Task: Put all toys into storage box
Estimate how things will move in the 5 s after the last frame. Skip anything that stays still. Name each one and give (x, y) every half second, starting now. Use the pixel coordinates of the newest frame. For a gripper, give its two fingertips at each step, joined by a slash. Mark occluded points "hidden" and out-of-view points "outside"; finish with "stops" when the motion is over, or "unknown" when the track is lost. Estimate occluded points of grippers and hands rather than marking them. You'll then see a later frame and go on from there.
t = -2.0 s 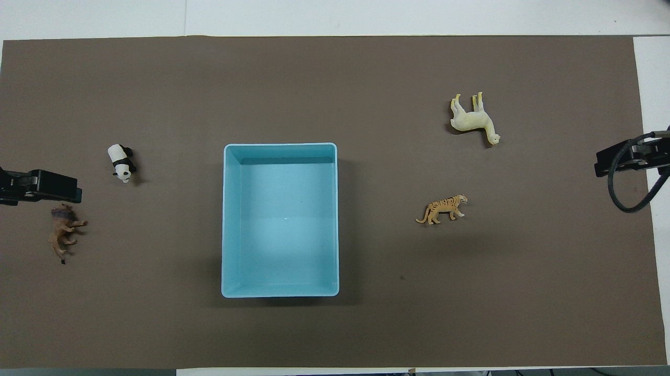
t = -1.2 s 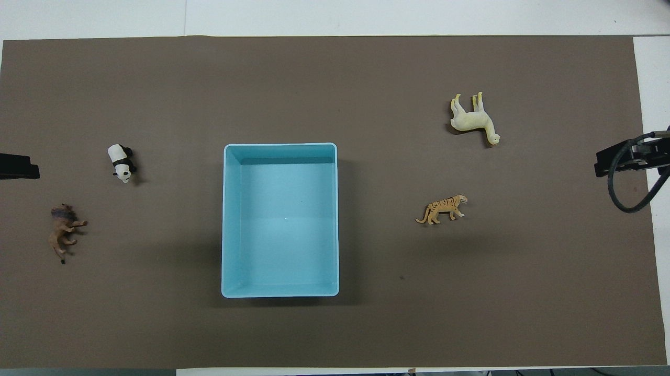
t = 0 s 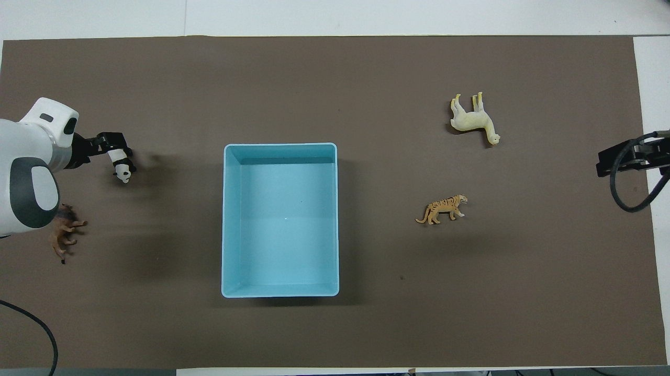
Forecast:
black and white toy panda: (121, 163) (121, 163) (118, 164) (193, 178) (261, 197) (285, 235) (292, 247) stops
orange toy tiger: (443, 209) (443, 209) (443, 209) (443, 209) (443, 209) (443, 209) (443, 209) (432, 199) (418, 186) (389, 180) (293, 209)
robot's left gripper: (121, 143)/(87, 156) (132, 151)/(107, 161) (117, 149)/(103, 154) (195, 142)/(180, 152) (259, 184)/(229, 204) (123, 193)/(76, 209) (49, 211)/(5, 213) (55, 200)/(16, 209) (70, 200)/(33, 209) (74, 202)/(40, 210) (74, 204)/(43, 212)
robot's right gripper: (662, 168)/(603, 170) (629, 162)/(572, 166) (525, 177)/(481, 159) (467, 214)/(443, 180) (462, 225)/(443, 190) (461, 220)/(444, 186) (460, 224)/(444, 191) (455, 222)/(443, 199) (452, 212)/(437, 193) (400, 182)/(383, 160) (306, 220)/(287, 197)

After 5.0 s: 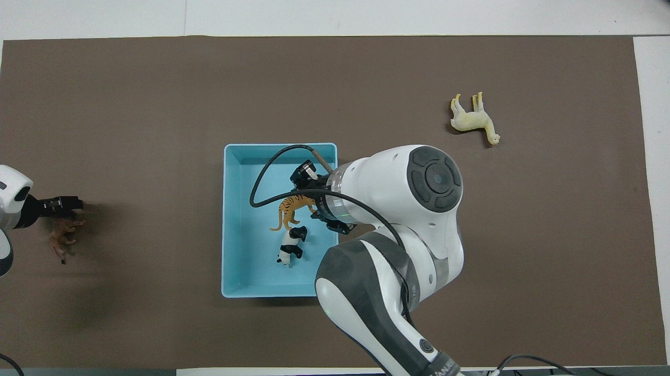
brown toy lion: (65, 231) (65, 231) (61, 226) (89, 183) (190, 175) (244, 195) (255, 206) (256, 206) (256, 206) (256, 206) (250, 207)
orange toy tiger: (294, 208) (282, 218) (266, 215) (266, 215) (266, 215) (269, 217) (272, 219) (272, 219) (272, 219) hidden (271, 220)
cream toy llama: (473, 118) (473, 118) (473, 118) (473, 118) (473, 118) (473, 118) (473, 117) (439, 110) (358, 141) (278, 217) (298, 215)
robot's left gripper: (74, 204)/(43, 212) (66, 206)/(52, 210) (54, 197)/(39, 201) (93, 148)/(77, 156) (195, 137)/(182, 150) (237, 166)/(217, 185) (131, 155)/(98, 191) outside outside outside outside
robot's right gripper: (306, 218)/(287, 196) (372, 203)/(339, 173) (487, 151)/(446, 141) (494, 133)/(459, 150) (515, 129)/(484, 148) (505, 129)/(475, 148) (501, 132)/(492, 138) (485, 127)/(475, 130) (359, 180)/(347, 178) (298, 249)/(278, 246) (382, 202)/(335, 195)

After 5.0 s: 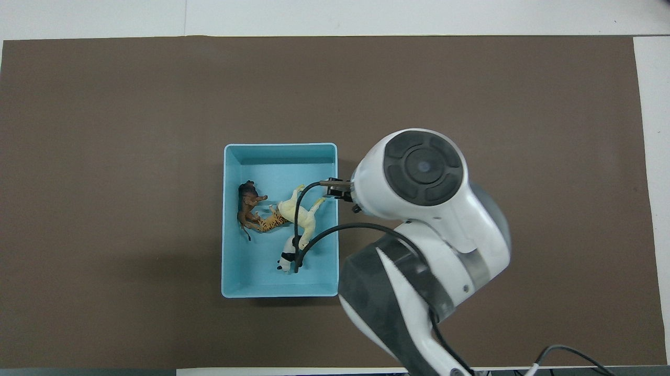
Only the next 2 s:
robot's left gripper: outside outside outside (13, 188)/outside (72, 192)/(16, 202)
robot's right gripper: (390, 198)/(343, 192) (513, 166)/(462, 163) (611, 164)/(558, 157) (622, 165)/(568, 159) (631, 169)/(577, 168)

